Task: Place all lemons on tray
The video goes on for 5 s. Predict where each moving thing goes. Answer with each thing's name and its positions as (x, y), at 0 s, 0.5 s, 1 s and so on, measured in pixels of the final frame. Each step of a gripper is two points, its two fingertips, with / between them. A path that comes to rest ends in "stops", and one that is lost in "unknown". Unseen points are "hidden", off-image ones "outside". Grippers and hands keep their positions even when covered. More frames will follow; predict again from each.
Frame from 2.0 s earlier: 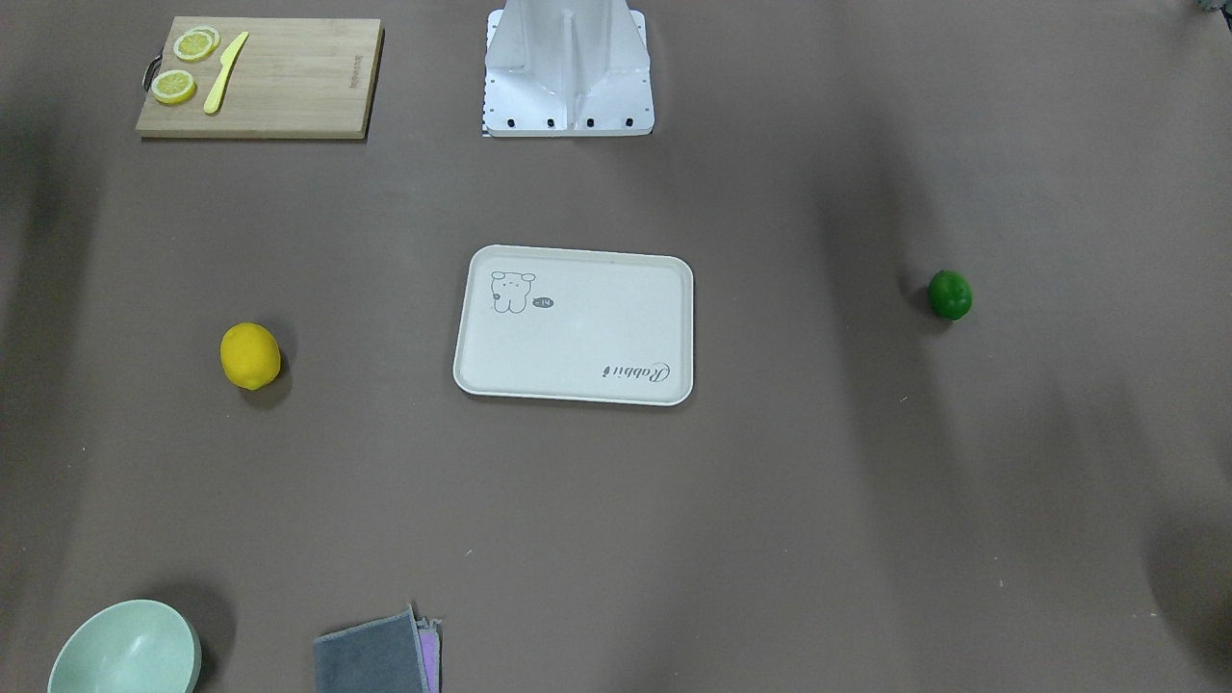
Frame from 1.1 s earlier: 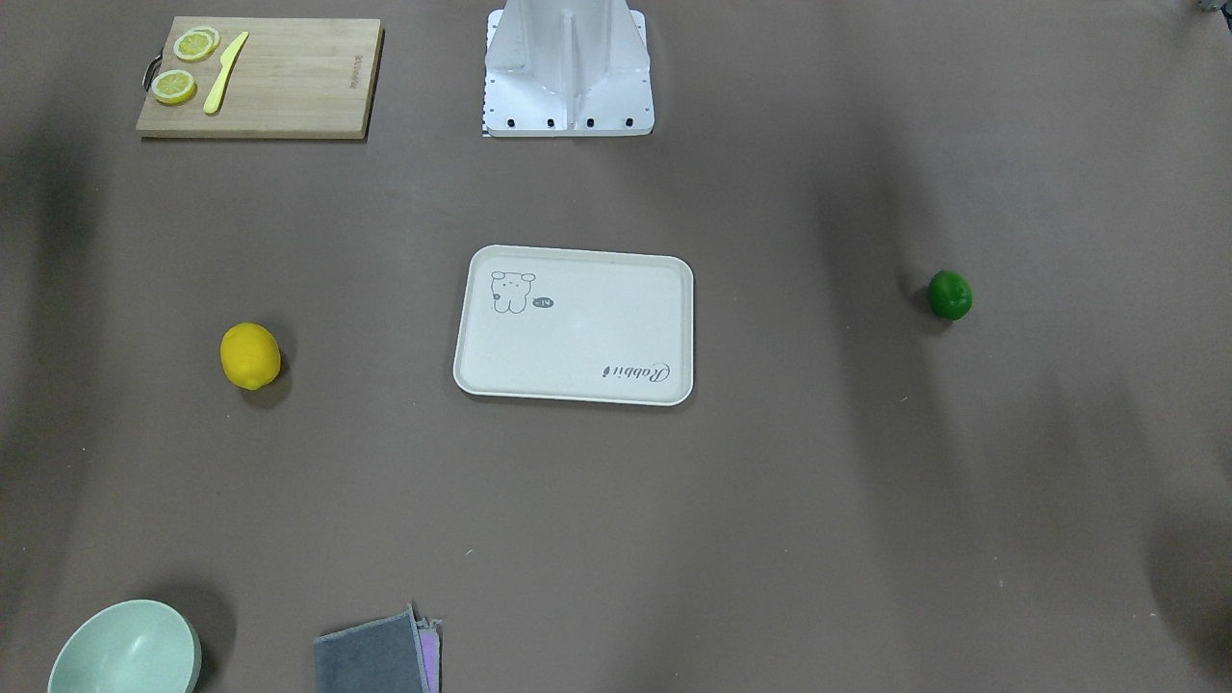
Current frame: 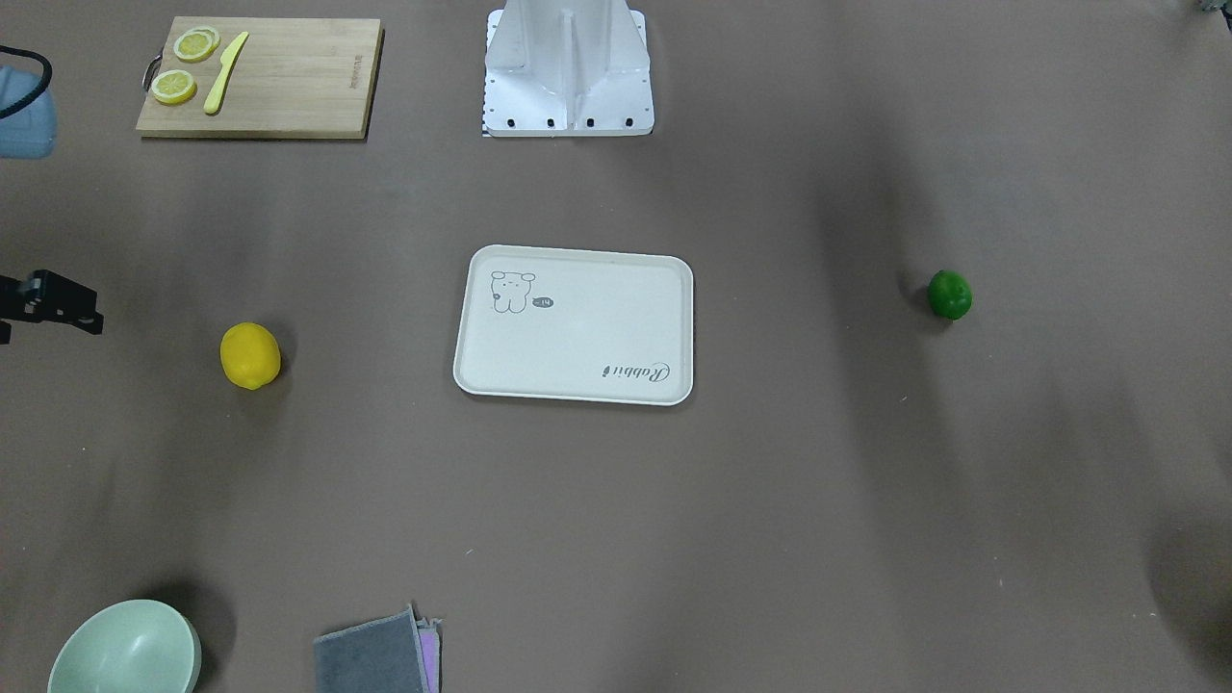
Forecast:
yellow lemon: (250, 356) (250, 356) (250, 356) (250, 356) (250, 356) (254, 356) (281, 354) (307, 353) (350, 350) (411, 345) (473, 340)
green lime: (949, 295) (949, 295) (949, 295) (949, 295) (949, 295) (949, 295) (950, 295) (951, 296) (933, 298) (893, 303) (854, 307)
robot's left gripper: outside outside outside/(1224, 238) (1149, 265)/(1082, 262) (1043, 292)/(982, 282) (996, 299)/(937, 290) (996, 301)/(937, 293) (983, 302)/(925, 295) (960, 296)/(923, 291) (946, 281)/(916, 278) (871, 306)/(837, 301)
robot's right gripper: (94, 324)/(8, 334) (181, 356)/(99, 371) (258, 348)/(184, 368) (278, 339)/(206, 361) (279, 350)/(209, 373) (279, 353)/(212, 375) (278, 353)/(220, 372) (295, 351)/(247, 369) (405, 335)/(360, 364) (474, 317)/(440, 356) (500, 320)/(475, 361)

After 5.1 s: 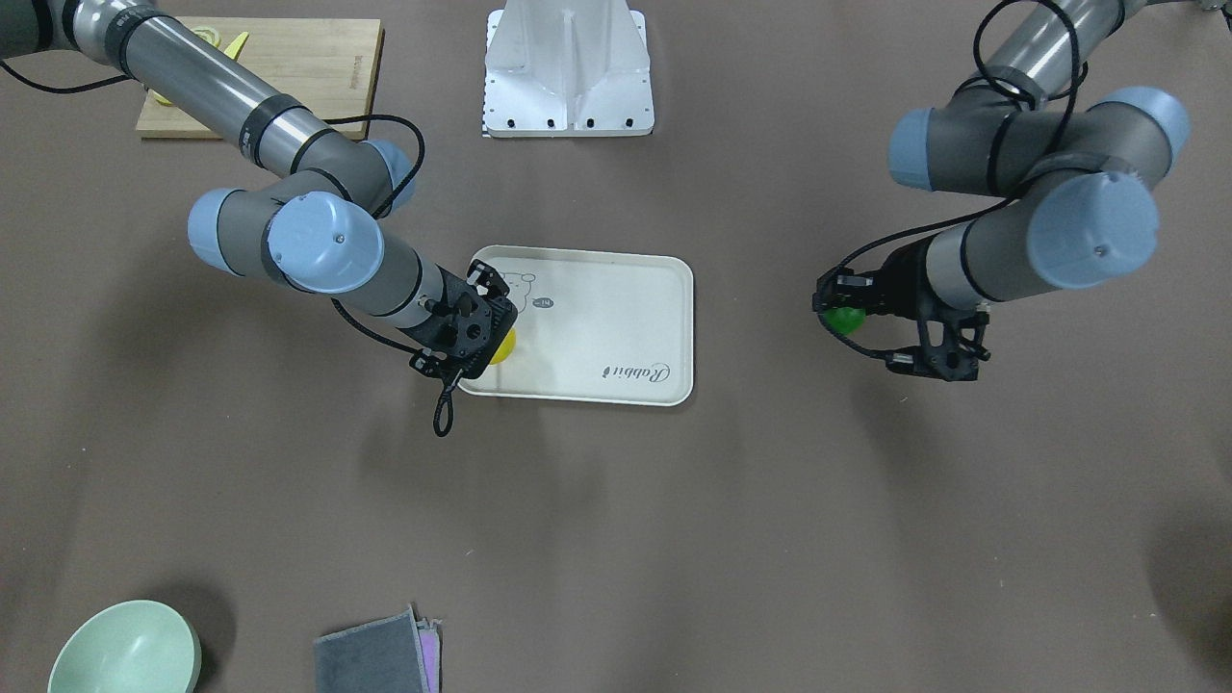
green lime: (845, 308) (769, 313) (692, 318) (639, 323) (639, 327) stops
robot's left gripper: (846, 310)/(812, 304) (749, 320)/(714, 314) (667, 327)/(632, 322) (657, 323)/(615, 317) (670, 323)/(606, 314) (743, 355)/(674, 351) (993, 406)/(909, 399) (1228, 371)/(1130, 370) outside/(1223, 295) outside outside
robot's right gripper: (503, 319)/(478, 361) (488, 325)/(449, 385) (389, 358)/(339, 416) (271, 345)/(218, 398) (169, 268)/(109, 321) (31, 277)/outside outside outside outside outside outside

